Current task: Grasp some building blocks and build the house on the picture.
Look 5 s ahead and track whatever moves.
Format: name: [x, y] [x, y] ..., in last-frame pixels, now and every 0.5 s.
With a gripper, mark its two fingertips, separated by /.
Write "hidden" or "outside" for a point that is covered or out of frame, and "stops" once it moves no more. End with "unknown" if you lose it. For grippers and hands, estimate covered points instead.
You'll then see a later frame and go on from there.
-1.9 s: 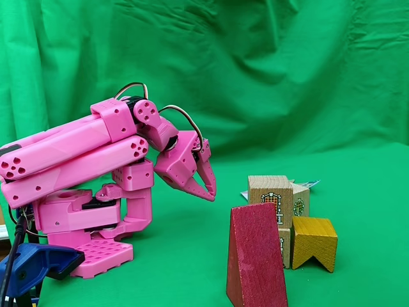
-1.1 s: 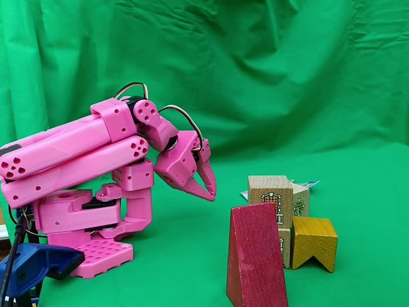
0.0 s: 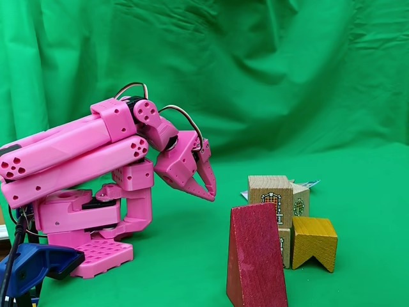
pink robot gripper: [213, 200]/[215, 196] [219, 166]/[220, 162] [240, 142]/[242, 139] [277, 127]/[279, 124] [298, 149]/[301, 146] [297, 166]/[300, 164] [296, 171]/[299, 169] [295, 176]/[298, 173] [292, 180]/[299, 176] [283, 181]/[308, 172] [276, 186]/[312, 175]

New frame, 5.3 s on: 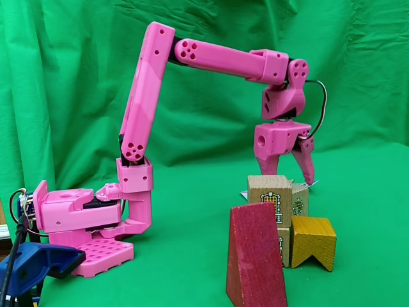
wooden cube with round window: [288, 201] [288, 201] [288, 201] [287, 201] [291, 191] [306, 170] [280, 145] [278, 116] [288, 119] [296, 129] [294, 155]
pink robot gripper: [272, 194]/[311, 184] [265, 197]/[301, 188] [265, 196]/[298, 188] [267, 195]/[296, 188] [270, 185]/[298, 174] [284, 167]/[313, 150] [256, 142]/[289, 125] [253, 117]/[285, 96] [260, 119]/[296, 96] [265, 127]/[309, 104] [264, 137]/[314, 118]

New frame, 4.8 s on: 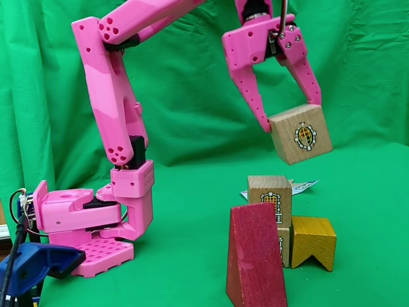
wooden cube with round window: [300, 134] [285, 185] [344, 305] stops
pink robot gripper: [268, 132]/[317, 109] [258, 144]/[309, 133] [258, 141]/[309, 129] [239, 160]/[292, 156] [230, 172]/[300, 164] [247, 184]/[336, 164] [264, 205]/[354, 174] [274, 229]/[355, 190] [318, 281]/[392, 224] [305, 306]/[387, 255] [291, 306]/[371, 281]

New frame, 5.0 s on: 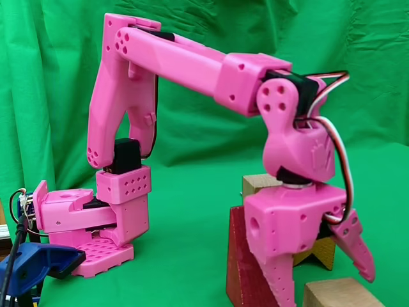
pink robot gripper: [291, 306]/[371, 281] [318, 306]/[384, 306] [333, 306]/[398, 306] [334, 306]/[399, 306] [330, 306]/[394, 305] [320, 306]/[384, 299] [320, 306]/[384, 299] [325, 297]/[385, 275] [276, 249]/[335, 230] [242, 228]/[300, 214] [219, 225]/[277, 209]

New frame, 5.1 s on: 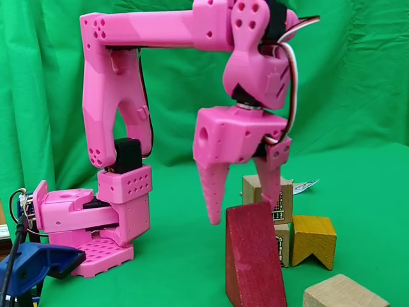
red triangular roof block: [254, 258] [256, 259] [256, 259] [256, 259] [252, 257] [253, 256] [263, 241] [289, 224] [337, 201] [356, 182] [355, 166]
pink robot gripper: [215, 224]/[273, 209] [221, 232]/[285, 209] [226, 242]/[290, 217] [226, 251]/[289, 227] [228, 252]/[273, 237] [228, 251]/[274, 236] [238, 234]/[282, 218] [262, 215]/[303, 197] [309, 193]/[344, 170] [333, 173]/[357, 152] [342, 156]/[351, 140]

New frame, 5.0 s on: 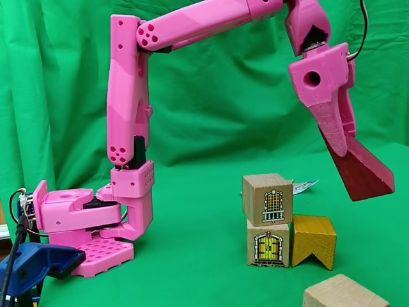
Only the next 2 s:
red triangular roof block: [355, 166] [353, 173] [314, 178] [313, 181] [312, 184]
pink robot gripper: [342, 156]/[351, 140] [340, 164]/[350, 146] [302, 169]/[317, 153] [302, 172]/[315, 156] [302, 174]/[313, 158]

